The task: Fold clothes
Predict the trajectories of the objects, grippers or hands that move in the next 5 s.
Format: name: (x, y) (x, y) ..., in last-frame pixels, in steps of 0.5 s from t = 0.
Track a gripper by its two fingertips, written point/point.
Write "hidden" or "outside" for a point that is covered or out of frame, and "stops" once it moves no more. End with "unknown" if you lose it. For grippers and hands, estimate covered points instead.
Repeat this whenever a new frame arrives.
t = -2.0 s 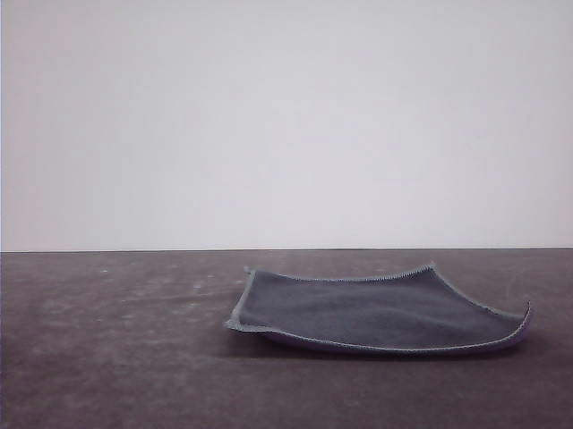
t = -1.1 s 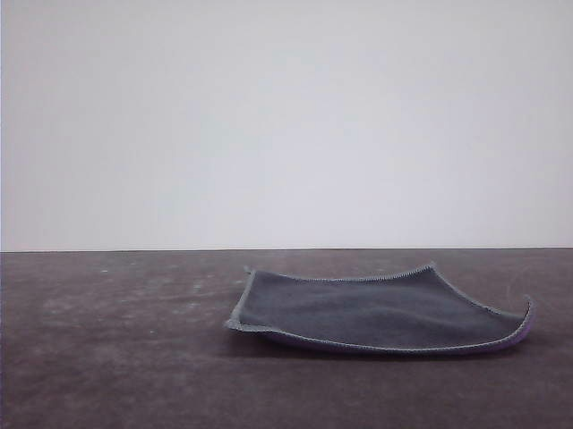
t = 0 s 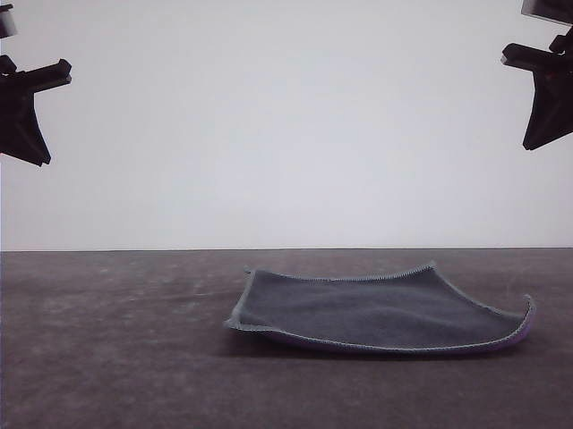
grey and purple cloth: (372, 312) (372, 312) (372, 312) (372, 312) (372, 312) (372, 312) (372, 312) (372, 312) (371, 311) (369, 302) (368, 292)
robot's left gripper: (41, 159)/(43, 159) (46, 161)/(81, 148) (118, 181)/(147, 161) (210, 236)/(236, 217) (238, 281)/(265, 263) (252, 277)/(279, 259) (257, 278)/(283, 259) (274, 273)/(274, 273) (285, 267)/(285, 267) (290, 251)/(290, 251) (287, 257)/(287, 257)
robot's right gripper: (526, 145)/(527, 146) (501, 142)/(548, 155) (475, 162)/(519, 181) (446, 225)/(484, 247) (424, 240)/(459, 265) (402, 257)/(435, 281) (402, 259)/(429, 280) (416, 269)/(416, 269) (412, 262)/(412, 262) (425, 251)/(425, 251) (447, 246)/(447, 246)

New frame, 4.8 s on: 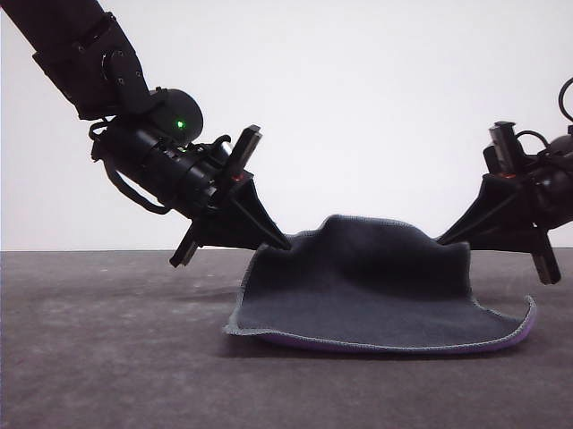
grey and purple cloth: (367, 292) (369, 292) (372, 292) (376, 305) (381, 319) (381, 319) (381, 319) (381, 319) (383, 318) (350, 313) (306, 304)
robot's left gripper: (292, 249)/(292, 249) (277, 268)/(277, 268) (271, 266)/(271, 266) (268, 273)/(285, 233) (240, 244)/(259, 208) (133, 171)/(157, 148) (98, 173)/(124, 154) stops
robot's right gripper: (439, 245)/(439, 245) (456, 244)/(456, 244) (476, 249)/(476, 249) (479, 217)/(499, 269) (501, 183)/(521, 234) outside (549, 240)/outside (486, 288)/(525, 326) (479, 312)/(480, 312) (375, 269)/(375, 270) (270, 242)/(270, 243)

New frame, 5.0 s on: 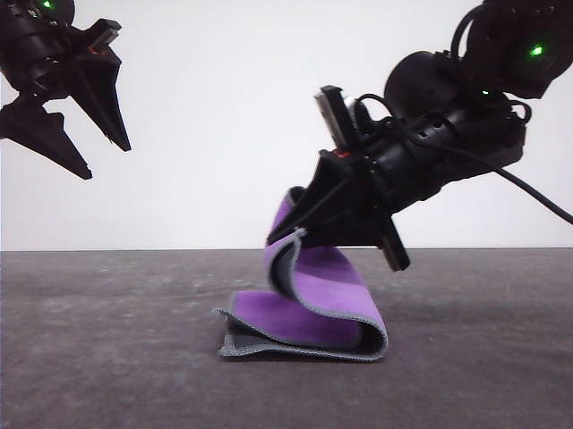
robot's left gripper: (98, 173)/(124, 154) (98, 173)/(124, 154) (98, 173)/(124, 154) (98, 173)/(124, 154) (109, 164)/(111, 163) (109, 164)/(111, 163) (101, 162)/(102, 162) outside outside outside outside
robot's right gripper: (270, 242)/(270, 243) (245, 227)/(269, 268) (272, 219)/(296, 257) (507, 175)/(544, 185) (555, 175)/(557, 176) (545, 168)/(546, 168) (531, 153)/(532, 153) (523, 143)/(525, 144) (517, 134)/(518, 134) (515, 130)/(516, 131) (512, 124)/(513, 125)

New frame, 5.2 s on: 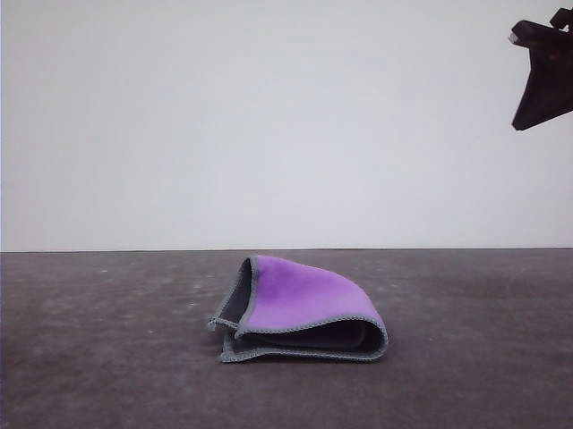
robot's right gripper: (521, 124)/(523, 124) outside outside outside stops

